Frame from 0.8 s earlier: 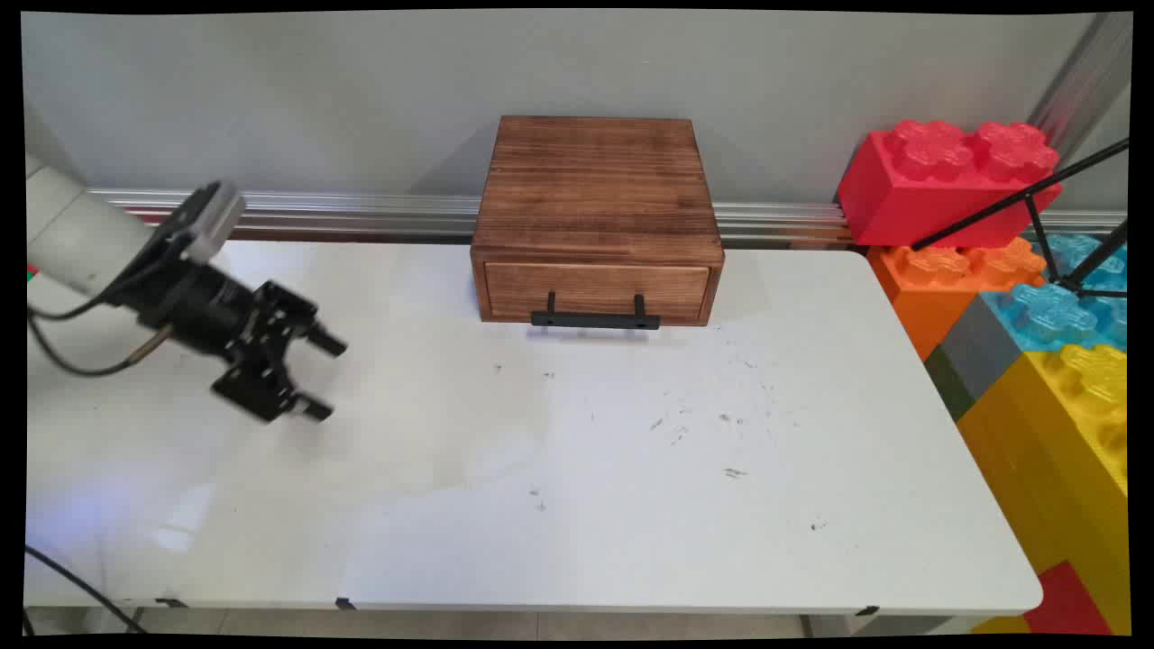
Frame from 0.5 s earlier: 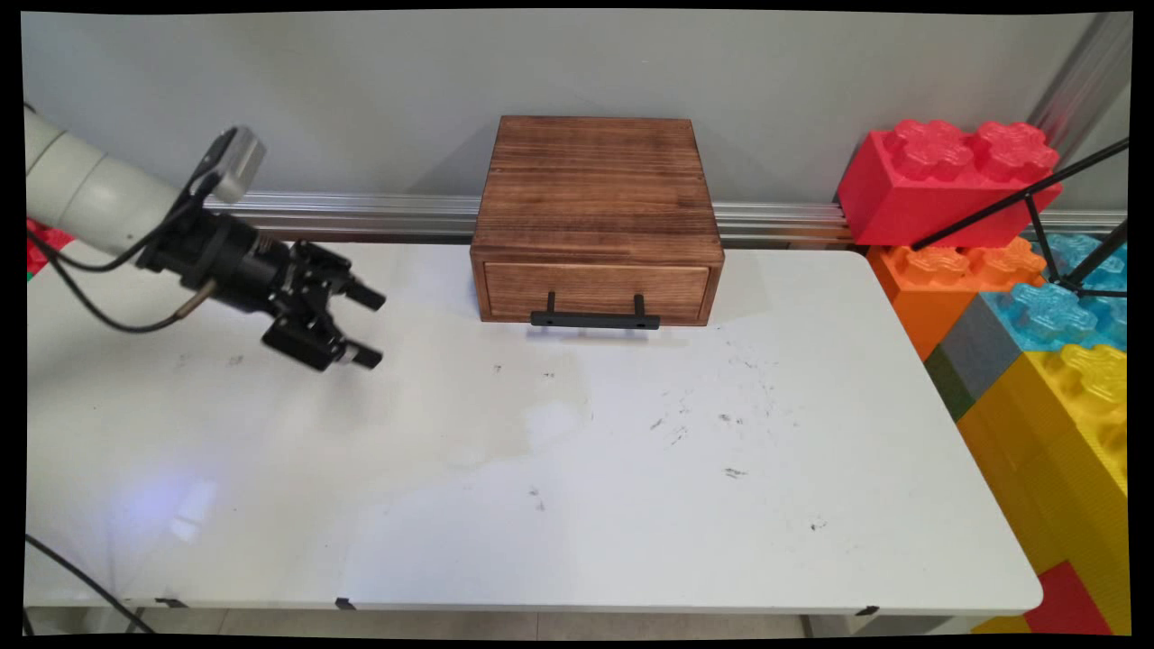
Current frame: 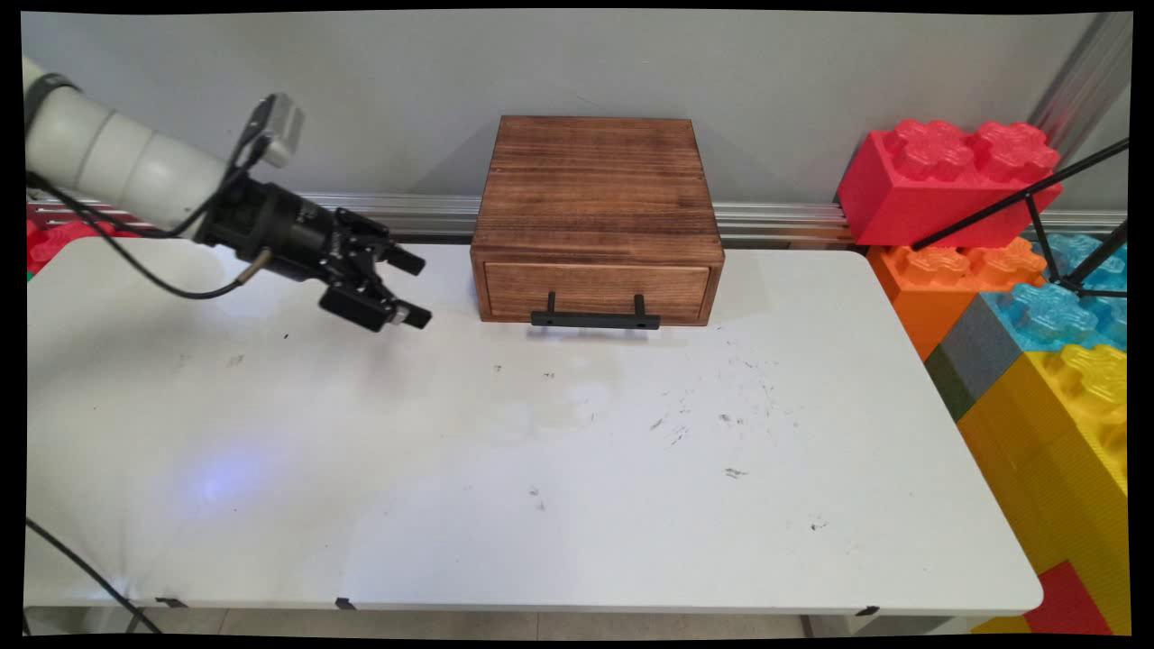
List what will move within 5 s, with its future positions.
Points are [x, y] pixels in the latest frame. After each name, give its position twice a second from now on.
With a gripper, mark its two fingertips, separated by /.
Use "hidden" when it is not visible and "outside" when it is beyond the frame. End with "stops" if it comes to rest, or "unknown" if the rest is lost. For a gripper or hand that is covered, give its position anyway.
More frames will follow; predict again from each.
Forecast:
wooden drawer with black handle: [595, 231] [595, 231] [595, 231] [595, 231] [595, 231] [595, 231] [595, 231] [595, 231] [595, 231] [595, 242] [595, 264]
black robot gripper: [422, 267]/[427, 321] [490, 255]/[502, 306] [533, 265]/[547, 315] [576, 277]/[590, 326] [590, 288]/[605, 337] [596, 299]/[612, 349] [596, 306]/[611, 357] [592, 312]/[607, 367] [593, 316]/[607, 374] [595, 331]/[611, 392] [597, 357]/[614, 424]

